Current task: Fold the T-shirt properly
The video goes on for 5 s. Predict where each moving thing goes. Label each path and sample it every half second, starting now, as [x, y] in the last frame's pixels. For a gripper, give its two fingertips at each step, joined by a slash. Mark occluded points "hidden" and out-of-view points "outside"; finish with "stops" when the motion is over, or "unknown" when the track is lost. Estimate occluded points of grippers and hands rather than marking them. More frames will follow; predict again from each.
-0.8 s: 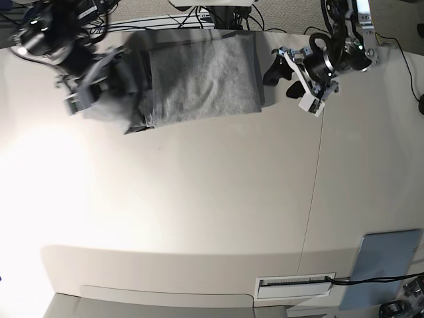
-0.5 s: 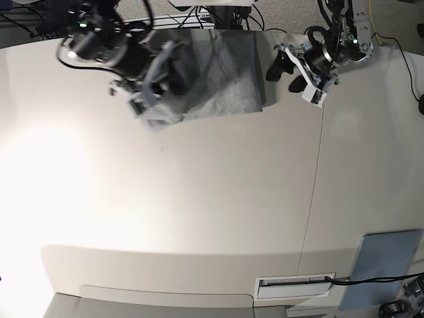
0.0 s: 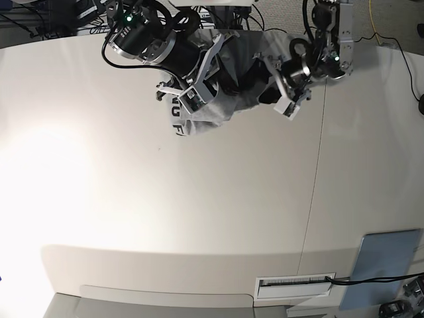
grey T-shirt with black lettering: [212, 85] [209, 86] [208, 88] [208, 91] [214, 93] [221, 96] [226, 98] [226, 98] [231, 93] [237, 88] [237, 90]
robot's left gripper: [263, 100]/[244, 88] [275, 116]/[257, 103] [306, 125]/[289, 114] [268, 119]/[251, 103] [233, 110]/[220, 97] [284, 135]/[274, 130] [292, 99]/[275, 89] [267, 75]/[252, 64] [267, 56]/[266, 55] [299, 48]/[288, 39] [254, 45]/[252, 43]
robot's right gripper: [237, 82]/[234, 85] [237, 81]/[225, 91] [231, 86]/[214, 100] [106, 108]/[87, 111] [77, 102]/[58, 102] [81, 103]/[62, 103] [79, 103]/[60, 103] [79, 102]/[60, 103] [79, 102]/[60, 103] [82, 103]/[63, 104] [126, 117]/[123, 118]

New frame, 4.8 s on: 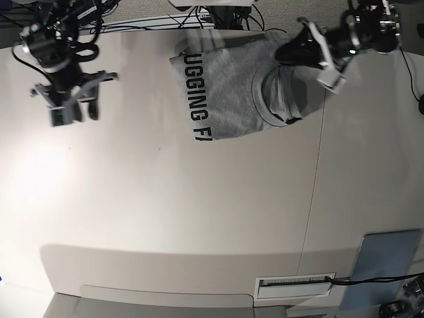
grey T-shirt with black lettering: [237, 88] [237, 93] [238, 98] [245, 125] [254, 133] [260, 135] stops
robot's left gripper: [284, 65]/[280, 62] [246, 45]/[244, 43] [253, 65]/[251, 63] [291, 127]/[288, 125] [299, 150]/[297, 149] [314, 147]/[312, 147] [300, 163]/[298, 163] [338, 132]/[336, 131] [341, 33]/[339, 33] outside outside
robot's right gripper: [99, 109]/[84, 111] [157, 137]/[156, 137] [193, 153]/[193, 153] [175, 123]/[175, 123] [206, 105]/[205, 106] [204, 112]/[204, 113] [216, 101]/[216, 101] [136, 86]/[135, 86] [85, 1]/[85, 1] outside outside

